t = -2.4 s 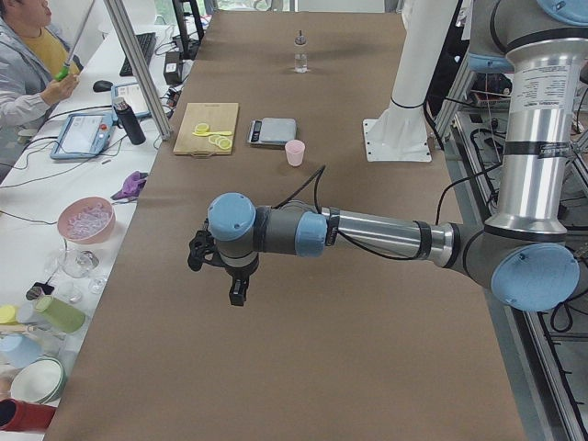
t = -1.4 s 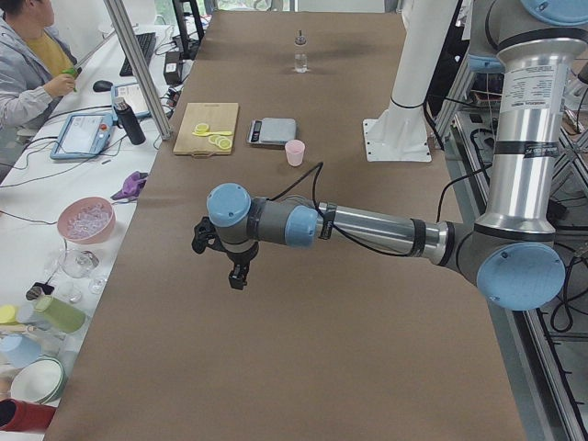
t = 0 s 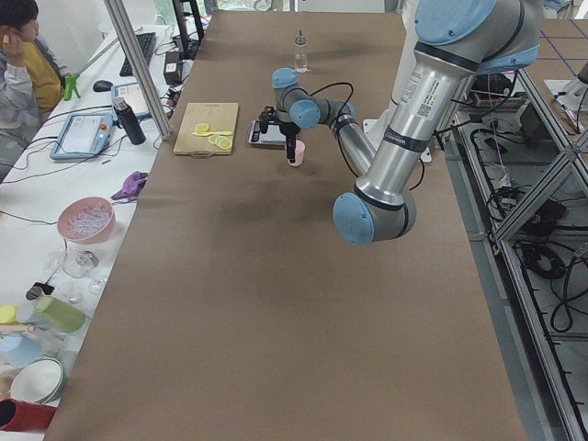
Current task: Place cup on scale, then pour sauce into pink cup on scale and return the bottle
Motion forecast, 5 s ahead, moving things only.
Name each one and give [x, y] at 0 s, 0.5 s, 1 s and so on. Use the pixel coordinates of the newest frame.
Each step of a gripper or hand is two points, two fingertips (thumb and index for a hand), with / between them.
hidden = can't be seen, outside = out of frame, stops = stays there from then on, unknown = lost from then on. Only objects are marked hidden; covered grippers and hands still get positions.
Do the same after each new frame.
pink plastic cup: [295, 152] [295, 152] [295, 152] [290, 140] [285, 128] [280, 121] [276, 121] [271, 122] stops
hand on the left: [11, 37]/[18, 34] [12, 34]/[20, 31] [14, 32]/[22, 28] [12, 35]/[21, 31] [10, 37]/[21, 34] [14, 45]/[25, 43] [32, 64]/[41, 65] [50, 84]/[56, 86] [56, 96]/[62, 99] [54, 100]/[59, 103] [52, 102]/[58, 105]
robot's left gripper: [293, 162]/[294, 146] [298, 161]/[299, 146] [296, 162]/[297, 149] [298, 160]/[298, 158] [293, 142]/[293, 141] [278, 118]/[278, 118] [273, 119]/[273, 117] [268, 118]/[268, 105] [263, 112]/[262, 93] [254, 115]/[252, 96] [244, 131]/[243, 111]
robot's right gripper: outside outside outside [306, 1]/outside [307, 3]/outside [310, 9]/[302, 4] [314, 14]/[304, 10] [315, 15]/[306, 11] [320, 18]/[309, 14] [318, 28]/[307, 25] [310, 31]/[296, 28]

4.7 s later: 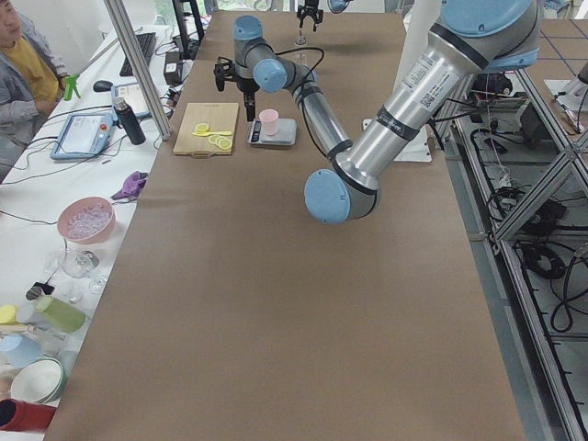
robot's left gripper: [250, 120]/[248, 101] [240, 137]/[240, 117] [237, 141]/[236, 121] [235, 140]/[234, 121] [233, 139]/[233, 119] [233, 138]/[232, 118] [234, 135]/[233, 115] stops
robot's right gripper: [315, 30]/[303, 26] [307, 30]/[293, 28] [306, 30]/[293, 27] [312, 30]/[299, 29] [308, 29]/[296, 25] [303, 26]/[292, 21] [313, 25]/[302, 23] [321, 30]/[309, 27] [317, 43]/[304, 41] [311, 50]/[299, 47] [306, 52]/[294, 49]

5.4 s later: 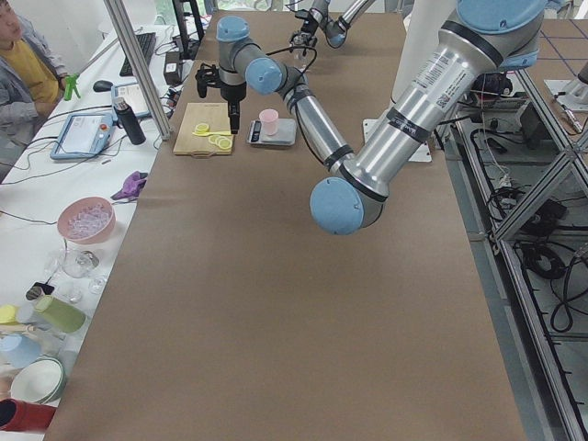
clear glass sauce bottle: [300, 53] [300, 53] [300, 53] [297, 53] [287, 52] [277, 51] [271, 50] [279, 55] [286, 59] [287, 65] [289, 72]
robot's left gripper: [234, 133]/[233, 114] [234, 133]/[233, 113] [234, 132]/[233, 112] [233, 132]/[232, 113] [233, 132]/[232, 113] [233, 133]/[232, 114] [232, 135]/[231, 115] [231, 137]/[231, 118] [227, 141]/[227, 122] [225, 148]/[226, 128] [221, 157]/[224, 137]
robot's right gripper: [303, 54]/[291, 51] [301, 57]/[289, 53] [302, 58]/[291, 54] [300, 59]/[291, 57] [290, 60]/[281, 57] [276, 60]/[268, 56] [269, 57]/[262, 51] [276, 60]/[270, 51] [280, 77]/[273, 66] [287, 83]/[280, 71] [288, 85]/[280, 74]

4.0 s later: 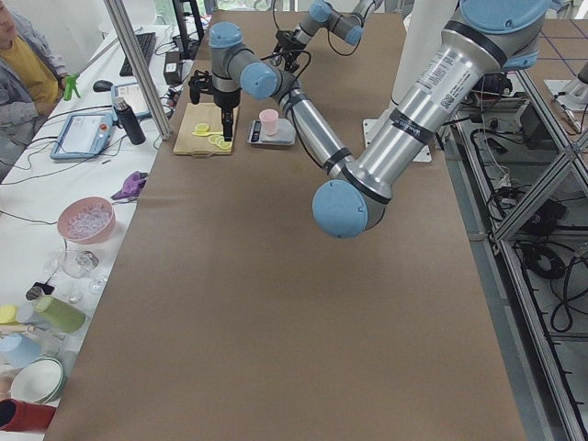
clear glass sauce bottle: [286, 59] [287, 65] [289, 72] [287, 76] [283, 78] [280, 79] [276, 80] [274, 80] [272, 81] [271, 79] [272, 74]
hand on the right: [60, 81]/[63, 86] [60, 81]/[63, 86] [60, 81]/[63, 86] [60, 81]/[63, 86] [60, 81]/[63, 86] [60, 81]/[63, 86] [60, 81]/[63, 86] [60, 81]/[63, 86] [60, 81]/[63, 86] [53, 75]/[56, 79] [39, 61]/[38, 61]
robot's left gripper: [227, 142]/[227, 122] [225, 148]/[226, 128] [221, 157]/[224, 137] stops
robot's right gripper: [280, 77]/[273, 66] [287, 83]/[280, 71] [288, 85]/[279, 74] [283, 92]/[274, 81] [279, 96]/[270, 86] [280, 93]/[269, 83] [279, 89]/[267, 81] [274, 92]/[263, 83] [273, 86]/[261, 79] stops

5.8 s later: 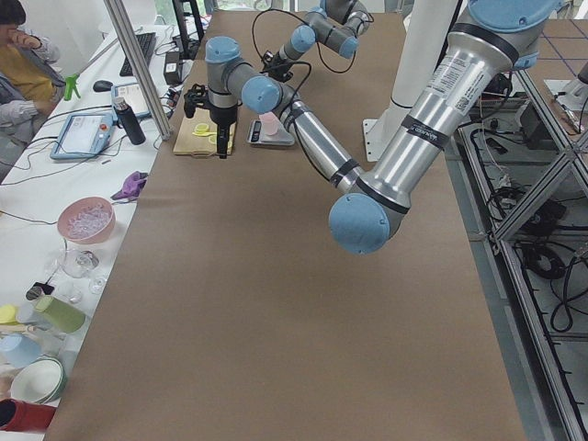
clear glass sauce bottle: [274, 67] [273, 58] [272, 49] [273, 44] [275, 43] [278, 41] [280, 42] [281, 43] stops
robot's right gripper: [275, 79]/[264, 69] [270, 68]/[261, 58] [271, 58]/[263, 48] [270, 52]/[264, 44] [272, 47]/[267, 41] [278, 46]/[272, 41] [280, 47]/[274, 42] [281, 46]/[275, 42] [286, 46]/[278, 40] [297, 38]/[289, 33] [299, 26]/[293, 20]

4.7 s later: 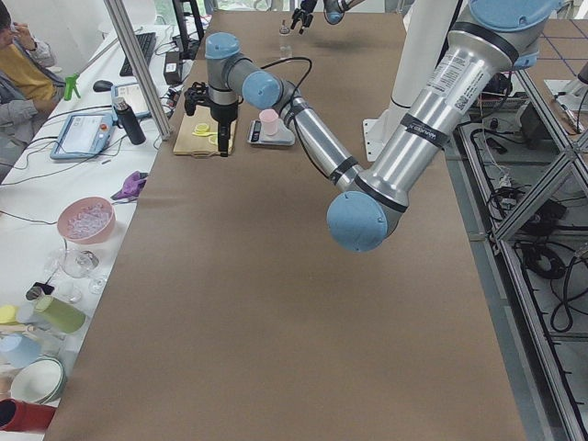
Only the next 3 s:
hand on the right: [15, 33]/[13, 26] [17, 40]/[15, 35] [19, 47]/[17, 43] [22, 50]/[18, 47] [22, 48]/[19, 45] stops
robot's left gripper: [224, 156]/[227, 136] [225, 158]/[228, 138] [211, 186]/[219, 165] [182, 262]/[200, 237] [208, 328]/[223, 296] stops
robot's right gripper: [300, 32]/[292, 28] [296, 22]/[291, 16] [281, 15]/[278, 8] [276, 4]/outside outside outside [287, 0]/outside

